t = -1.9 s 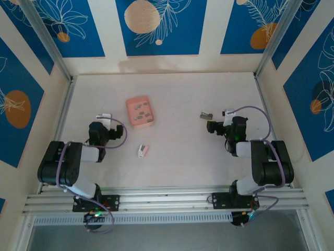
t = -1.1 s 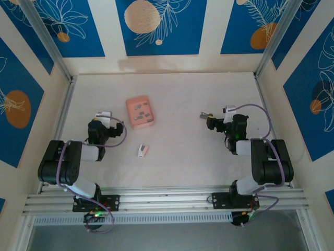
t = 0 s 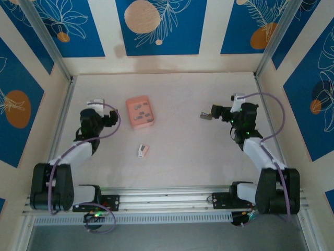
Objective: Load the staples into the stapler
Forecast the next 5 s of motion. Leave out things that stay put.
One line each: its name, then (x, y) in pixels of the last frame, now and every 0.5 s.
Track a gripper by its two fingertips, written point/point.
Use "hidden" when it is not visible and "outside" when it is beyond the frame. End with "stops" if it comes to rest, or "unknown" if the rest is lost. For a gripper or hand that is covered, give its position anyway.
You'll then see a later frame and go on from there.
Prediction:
pink and white stapler: (143, 151) (143, 151) (143, 151) (143, 151) (147, 150) (155, 146) (160, 138) (164, 135) (169, 132) (175, 132) (178, 134)
robot's left gripper: (98, 110)/(114, 110) (120, 123)/(134, 125) (130, 147)/(143, 149) (139, 149)/(151, 152) (147, 148)/(154, 150) (157, 145)/(162, 144) (162, 138)/(164, 135) (164, 135)/(166, 131) (165, 135)/(168, 129) (158, 129)/(166, 124) (162, 129)/(168, 141)
robot's right gripper: (215, 105)/(232, 106) (188, 125)/(203, 126) (177, 136)/(193, 138) (175, 138)/(191, 140) (176, 138)/(191, 140) (179, 141)/(192, 142) (173, 143)/(181, 142) (166, 140)/(172, 139) (167, 138)/(169, 137) (184, 128)/(186, 126) (182, 136)/(183, 132)

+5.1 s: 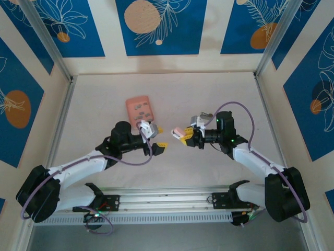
pink and white stapler: (179, 135) (175, 140) (173, 141) (174, 142) (170, 142) (169, 142) (170, 142) (174, 139) (172, 133) (173, 131) (180, 131)
robot's left gripper: (163, 132)/(168, 144) (169, 137)/(170, 149) (170, 139)/(171, 147) (171, 141)/(172, 146) (168, 142)/(168, 146) (166, 143)/(166, 147) (165, 141)/(166, 145) (164, 137)/(165, 141) (164, 133)/(165, 137) (164, 131)/(166, 135) (163, 128)/(168, 140)
robot's right gripper: (181, 138)/(181, 134) (177, 143)/(177, 139) (176, 145)/(175, 141) (176, 146)/(175, 142) (171, 148)/(172, 135) (166, 145)/(170, 133) (170, 138)/(176, 129) (184, 130)/(192, 129) (179, 128)/(183, 132) (177, 126)/(178, 127) (187, 126)/(189, 127)

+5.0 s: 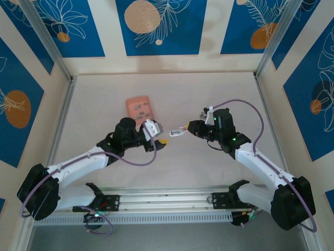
pink and white stapler: (180, 131) (181, 133) (182, 134) (179, 134) (173, 133) (175, 128) hidden (173, 131) stops
robot's left gripper: (163, 128)/(168, 140) (171, 132)/(175, 143) (178, 136)/(182, 144) (180, 136)/(181, 139) (171, 137)/(175, 138) (173, 128)/(177, 128) (169, 132)/(179, 131) (160, 131)/(174, 132) (155, 137)/(170, 139) (152, 136)/(167, 141) (150, 135)/(164, 139)
robot's right gripper: (187, 126)/(189, 127) (184, 132)/(186, 132) (181, 132)/(183, 132) (181, 131)/(185, 131) (199, 129)/(206, 132) (202, 133)/(209, 137) (202, 131)/(209, 135) (198, 133)/(206, 136) (200, 121)/(212, 124) (202, 120)/(217, 117) (205, 118)/(218, 116)

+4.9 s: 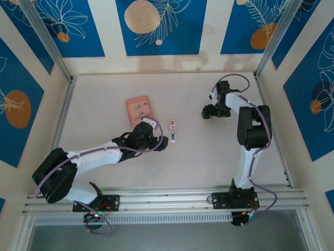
grey-brown stapler: (206, 116) hidden hidden hidden hidden hidden hidden (183, 129) (179, 131) (177, 131) (175, 132)
robot's left gripper: (151, 135)/(165, 139) (151, 133)/(165, 136) (150, 135)/(164, 137) (147, 136)/(160, 138) (147, 137)/(159, 138) (147, 137)/(159, 138) (150, 130)/(161, 132) (161, 125)/(169, 126) (169, 128)/(174, 128) (172, 129)/(176, 130) (173, 129)/(175, 130)
robot's right gripper: (206, 117)/(219, 116) (204, 118)/(216, 115) (202, 117)/(209, 115) (199, 117)/(208, 113) (198, 117)/(206, 113) (198, 117)/(203, 115) (198, 117)/(203, 115) (180, 137)/(183, 132) (176, 134)/(179, 129) (174, 134)/(177, 129) (173, 135)/(177, 128)

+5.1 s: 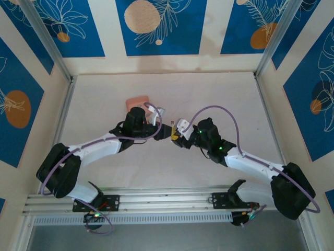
grey-brown stapler: (175, 132) (175, 132) (175, 133) (176, 134) (176, 134) (176, 133) (175, 133) (172, 134) (170, 135) stops
robot's left gripper: (173, 130)/(175, 130) (174, 130)/(175, 133) (176, 132)/(176, 135) (176, 133)/(175, 137) (175, 129)/(175, 137) (175, 128)/(175, 136) (174, 131)/(175, 134) (169, 132)/(170, 136) (167, 134)/(168, 138) stops
robot's right gripper: (172, 135)/(178, 126) (181, 136)/(186, 126) (178, 137)/(178, 131) (178, 136)/(177, 132) (179, 133)/(179, 130) (178, 132)/(178, 129) (179, 132)/(179, 128) (171, 136)/(176, 129) (172, 135)/(179, 131) (180, 137)/(189, 136) (169, 131)/(177, 129)

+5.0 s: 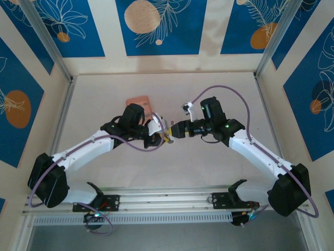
grey-brown stapler: (169, 136) (170, 137) (173, 136) (175, 128) (175, 122) (175, 122) (176, 124) (179, 132) (180, 135) (180, 133) (180, 132)
robot's left gripper: (167, 136)/(168, 140) (168, 137)/(168, 141) (168, 135)/(169, 139) (168, 127)/(170, 131) (168, 121)/(170, 125) (168, 122)/(171, 125) (166, 119)/(173, 129) (175, 125)/(181, 133) (179, 131)/(184, 137) (180, 133)/(183, 137) (181, 130)/(183, 132)
robot's right gripper: (169, 131)/(177, 129) (170, 136)/(178, 134) (185, 137)/(193, 140) (189, 126)/(192, 132) (183, 121)/(185, 126) (181, 115)/(182, 118) (185, 113)/(186, 115) (185, 127)/(187, 126) (181, 127)/(183, 126) (180, 125)/(182, 125) (182, 122)/(187, 122)

